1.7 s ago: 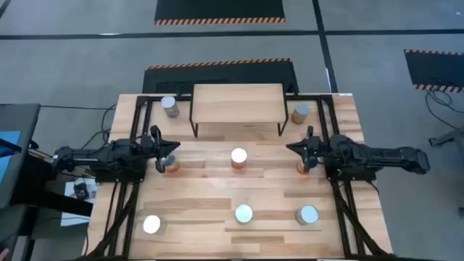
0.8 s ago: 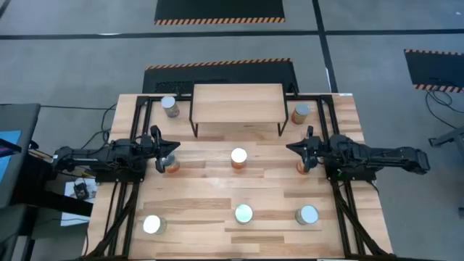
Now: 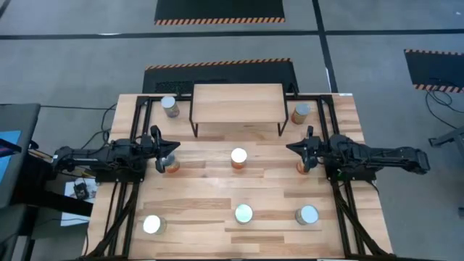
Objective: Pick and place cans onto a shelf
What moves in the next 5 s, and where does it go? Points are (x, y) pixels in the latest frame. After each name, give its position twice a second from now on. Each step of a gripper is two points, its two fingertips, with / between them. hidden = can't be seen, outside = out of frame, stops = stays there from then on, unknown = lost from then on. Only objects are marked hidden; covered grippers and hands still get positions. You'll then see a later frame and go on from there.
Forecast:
orange-labelled can: (170, 162) (170, 162) (170, 162) (170, 162) (170, 162) hidden hidden (183, 162) (198, 125) (212, 89) (210, 85)
robot's left gripper: (181, 144)/(181, 144) (180, 142)/(180, 142) (180, 145)/(180, 145) (179, 155)/(179, 155) (170, 161)/(171, 163) (171, 158)/(175, 163) (172, 159)/(173, 162) (181, 164)/(181, 164) (211, 123)/(211, 123) (209, 86)/(209, 86) (208, 82)/(208, 82)

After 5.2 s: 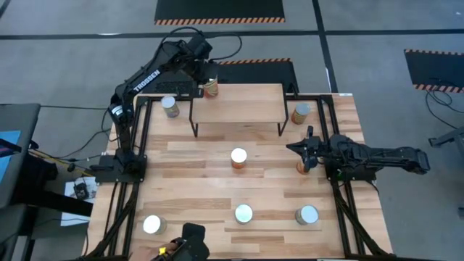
robot's left gripper: (208, 81)/(208, 81) (210, 83)/(210, 83) (208, 82)/(208, 82) (207, 80)/(207, 82) (207, 80)/(207, 84) (214, 104)/(214, 104) (219, 136)/(219, 136) (212, 147)/(212, 147) (212, 148)/(212, 148) (213, 147)/(213, 147) (213, 141)/(213, 141)
robot's right gripper: (286, 147)/(286, 146) (286, 147)/(286, 146) (286, 147)/(286, 146) (286, 147)/(286, 145) (286, 147)/(286, 145) (286, 147)/(286, 146) (286, 147)/(286, 146) (286, 147)/(286, 145) (287, 144)/(287, 143) (292, 129)/(293, 128) (293, 117)/(293, 116)

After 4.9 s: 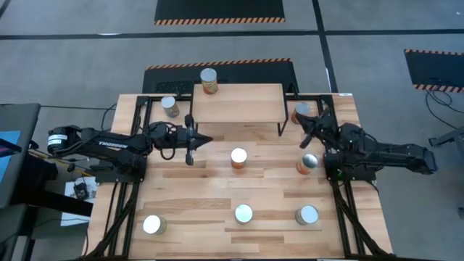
orange-labelled can: (307, 164) (307, 164) (307, 164) hidden (307, 165) (310, 163) (312, 159) (278, 170) (251, 124) (230, 87) (232, 86)
robot's left gripper: (213, 139)/(213, 139) (214, 155)/(214, 155) (214, 158)/(214, 158) (214, 156)/(214, 156) (214, 151)/(214, 151) stops
robot's right gripper: (295, 115)/(295, 114) (290, 137)/(290, 137) (299, 165)/(300, 163) (304, 163)/(312, 158) (301, 158)/(308, 156) (303, 160)/(311, 158) (305, 158)/(305, 157) (275, 159)/(275, 158) (243, 114)/(243, 113) (235, 89)/(235, 89) (235, 89)/(235, 88)

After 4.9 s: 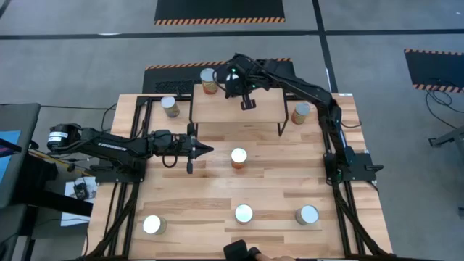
robot's left gripper: (214, 149)/(214, 149) (214, 149)/(214, 149) (214, 149)/(214, 149) (214, 149)/(214, 149) (214, 149)/(214, 149) (214, 151)/(214, 151) (213, 161)/(213, 161) (213, 151)/(213, 151) (174, 109)/(174, 109) (167, 104)/(167, 104) (169, 106)/(171, 109)
robot's right gripper: (236, 89)/(235, 89) (235, 88)/(235, 87) (234, 88)/(234, 85) (233, 86)/(232, 83) (235, 82)/(235, 81) (231, 103)/(231, 103) (225, 121)/(225, 121) (262, 134)/(262, 134) (274, 138)/(274, 137) stops

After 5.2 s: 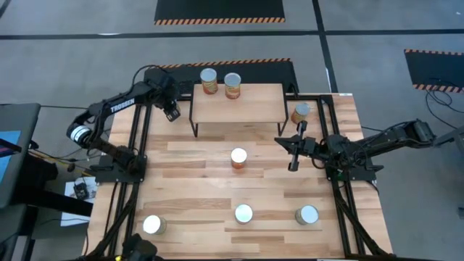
pale-labelled can: (170, 107) (166, 106) (162, 106) (185, 113) (213, 122) (238, 119) (249, 105) stops
robot's left gripper: (170, 103)/(173, 108) (172, 105)/(172, 105) (163, 105)/(163, 105) (163, 131)/(163, 131) (196, 144)/(196, 144) (237, 117)/(237, 117) (244, 107)/(244, 107) (247, 105)/(247, 107) (246, 101)/(246, 101) (234, 116)/(234, 116) (203, 123)/(203, 123)

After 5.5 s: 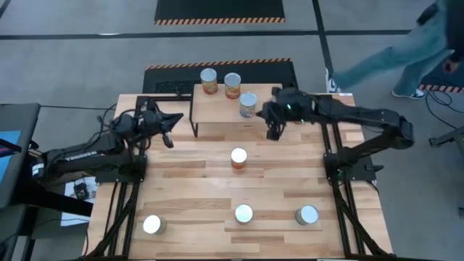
pale-labelled can: (248, 105) (248, 105) (249, 104) (253, 94) (255, 85) (255, 85) (255, 86) hidden hidden hidden (255, 86)
robot's right gripper: (255, 116)/(255, 114) (251, 108)/(251, 100) (251, 106)/(250, 102) (251, 97)/(251, 97) (256, 85)/(256, 84) (254, 84)/(255, 83) (254, 86)/(254, 81) (238, 98)/(238, 97) (228, 104)/(228, 103) (230, 93)/(230, 93) (226, 105)/(226, 105)

